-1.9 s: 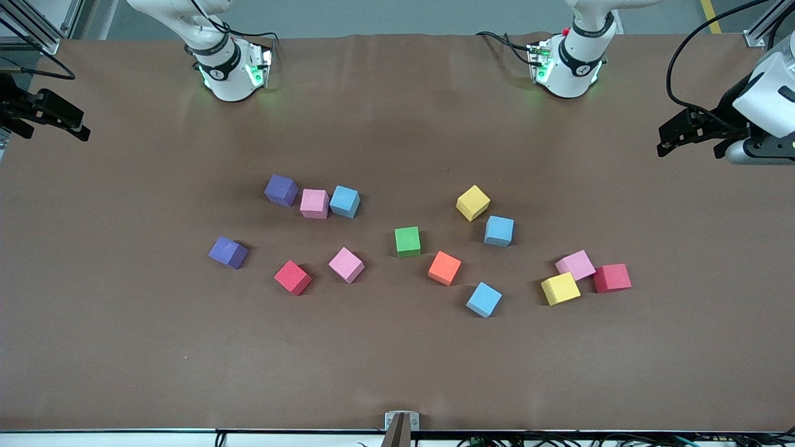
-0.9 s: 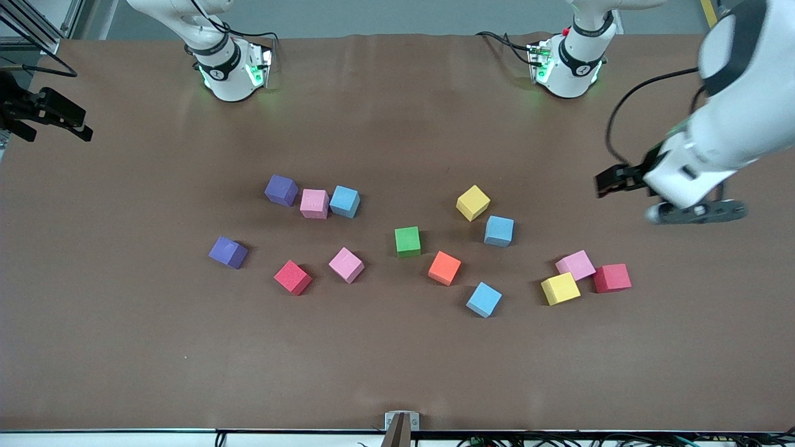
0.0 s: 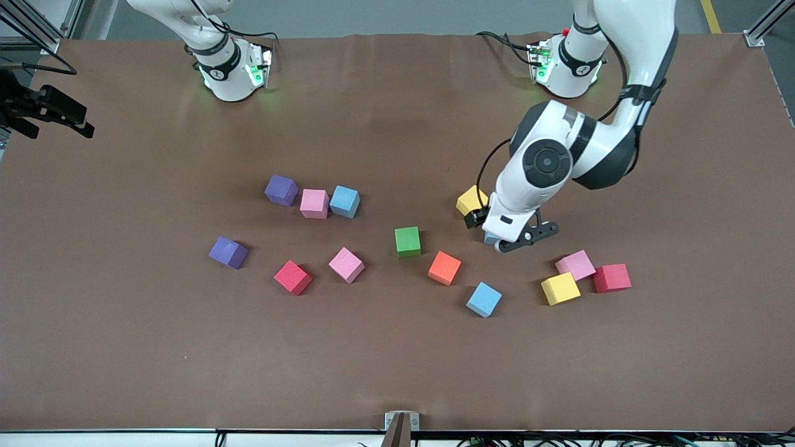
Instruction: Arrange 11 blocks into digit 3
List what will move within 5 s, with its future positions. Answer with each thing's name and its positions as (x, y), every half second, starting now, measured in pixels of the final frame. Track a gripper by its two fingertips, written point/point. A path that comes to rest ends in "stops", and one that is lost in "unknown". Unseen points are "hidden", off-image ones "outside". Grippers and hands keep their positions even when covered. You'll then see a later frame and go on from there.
yellow cube: (472, 202) (472, 202) (472, 202) (469, 204) (443, 198) (411, 165) (399, 161) stops
robot's left gripper: (475, 224)/(509, 211) (464, 217)/(489, 195) (464, 216)/(487, 194) (462, 215)/(481, 197) (438, 200)/(454, 190) (401, 166)/(420, 163) (389, 163)/(408, 162) (388, 167)/(407, 166) (380, 173)/(410, 171) (384, 173)/(416, 168) (409, 233)/(443, 223)
robot's right gripper: (40, 134)/(91, 134) (67, 192)/(115, 192) (107, 207)/(153, 212) (178, 209)/(220, 219) (246, 211)/(281, 229) (279, 211)/(311, 229) (285, 205)/(314, 224) (283, 192)/(307, 213) (262, 186)/(292, 197) stops

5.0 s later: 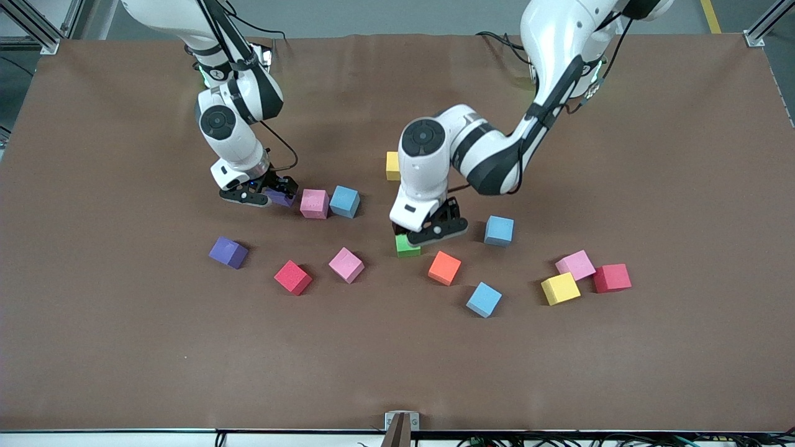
purple cube: (281, 191) (278, 191) (276, 182) (308, 155) (339, 160) (364, 165) (371, 165) stops
green cube: (407, 241) hidden hidden hidden hidden (441, 243) (442, 224) (430, 208) (426, 192) (422, 182) (420, 175)
robot's left gripper: (408, 237)/(443, 227) (392, 259)/(424, 252) (389, 256)/(421, 250) (389, 252)/(419, 247) (399, 249)/(418, 246) (431, 257)/(450, 248) (446, 235)/(457, 217) (431, 220)/(433, 200) (431, 204)/(430, 185) (425, 194)/(424, 176) (423, 186)/(422, 168)
robot's right gripper: (260, 191)/(290, 196) (267, 192)/(287, 197) (266, 180)/(282, 189) (299, 150)/(311, 165) (332, 150)/(337, 167) (360, 158)/(362, 176) (367, 159)/(369, 177) stops

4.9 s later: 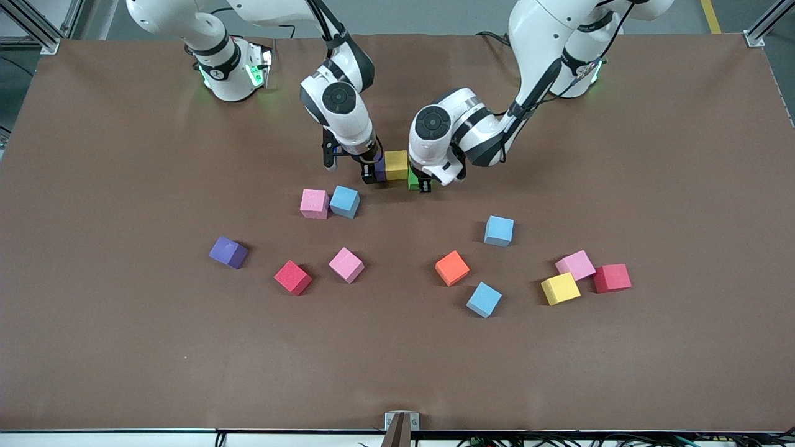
robot's left gripper: (422, 187)/(421, 169) (423, 185)/(422, 168) (422, 182)/(422, 165) (423, 179)/(422, 161) (422, 176)/(421, 158) (422, 176)/(421, 158) (421, 176)/(421, 158) (421, 176)/(420, 159) (420, 177)/(419, 160) (418, 184)/(418, 156) (418, 179)/(418, 150)
robot's right gripper: (371, 159)/(373, 179) (371, 156)/(373, 183) (375, 152)/(377, 181) (366, 138)/(369, 169) (345, 148)/(349, 179) (316, 168)/(325, 199) (277, 194)/(292, 222) (247, 215)/(267, 239) (294, 197)/(309, 224) (323, 187)/(348, 204) (328, 191)/(358, 200)

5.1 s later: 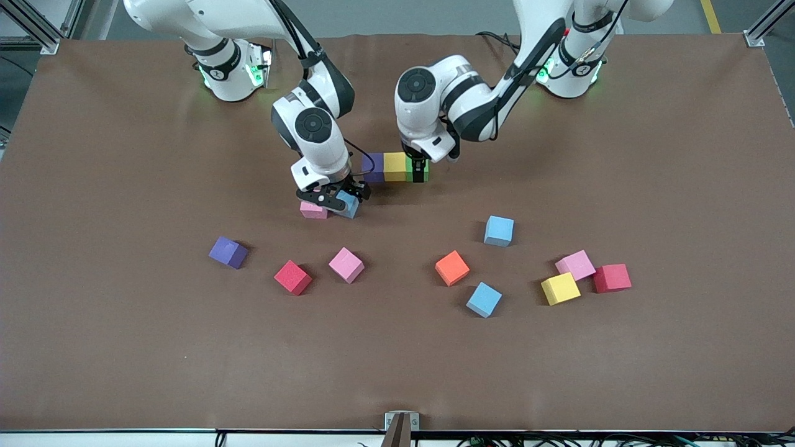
light blue cube: (344, 201) (344, 201) (345, 202) (349, 206) (358, 205) (362, 201) (363, 199) (365, 199) (368, 201) (372, 198) (373, 193)
robot's left gripper: (418, 178)/(419, 148) (429, 201)/(433, 168) (462, 261)/(477, 229) (466, 270)/(495, 250) (447, 279)/(474, 260) (443, 281)/(468, 261) (441, 280)/(461, 262) (440, 279)/(455, 267) (447, 277)/(462, 264) stops
robot's right gripper: (330, 191)/(360, 199) (333, 192)/(361, 199) (335, 198)/(361, 205) (339, 204)/(356, 207) (351, 202)/(368, 204) (354, 200)/(371, 201) (353, 198)/(370, 198) (354, 197)/(372, 197) (360, 200)/(377, 200) (363, 197)/(381, 196) (363, 193)/(381, 192)

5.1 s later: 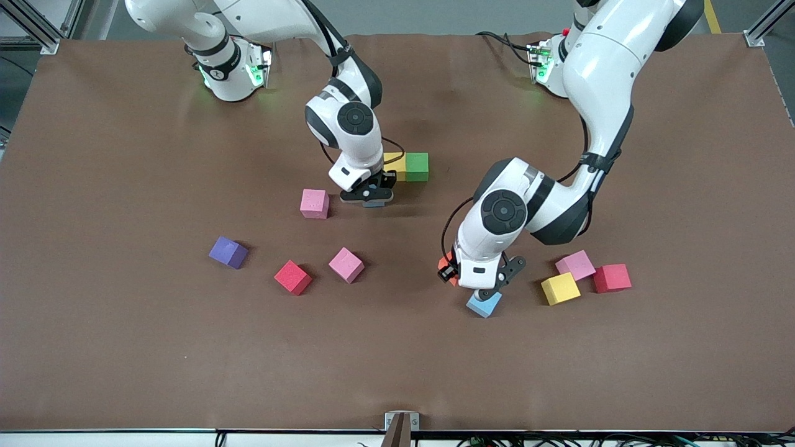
robot's right gripper: (364, 192)/(381, 191) (364, 189)/(381, 188) (366, 187)/(383, 186) (366, 186)/(383, 186) (366, 187)/(383, 186) (365, 188)/(382, 187) (364, 188)/(381, 188) (364, 188)/(381, 188) (356, 185)/(385, 186) (357, 186)/(388, 188) (341, 194)/(374, 198)

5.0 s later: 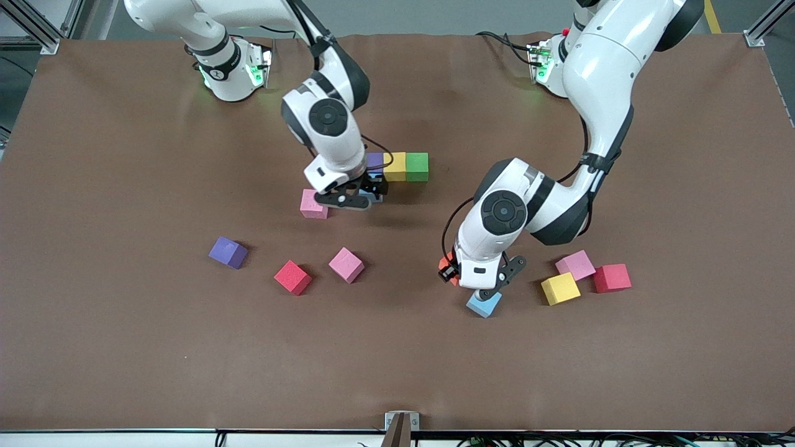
robot's right gripper: (343, 193)/(376, 196) (304, 204)/(337, 210) (299, 204)/(330, 209) (295, 205)/(326, 209) (290, 208)/(321, 211) (290, 205)/(321, 207) (289, 199)/(319, 208) (296, 190)/(313, 213) (299, 190)/(313, 213) (307, 191)/(317, 207) (310, 196)/(326, 204)

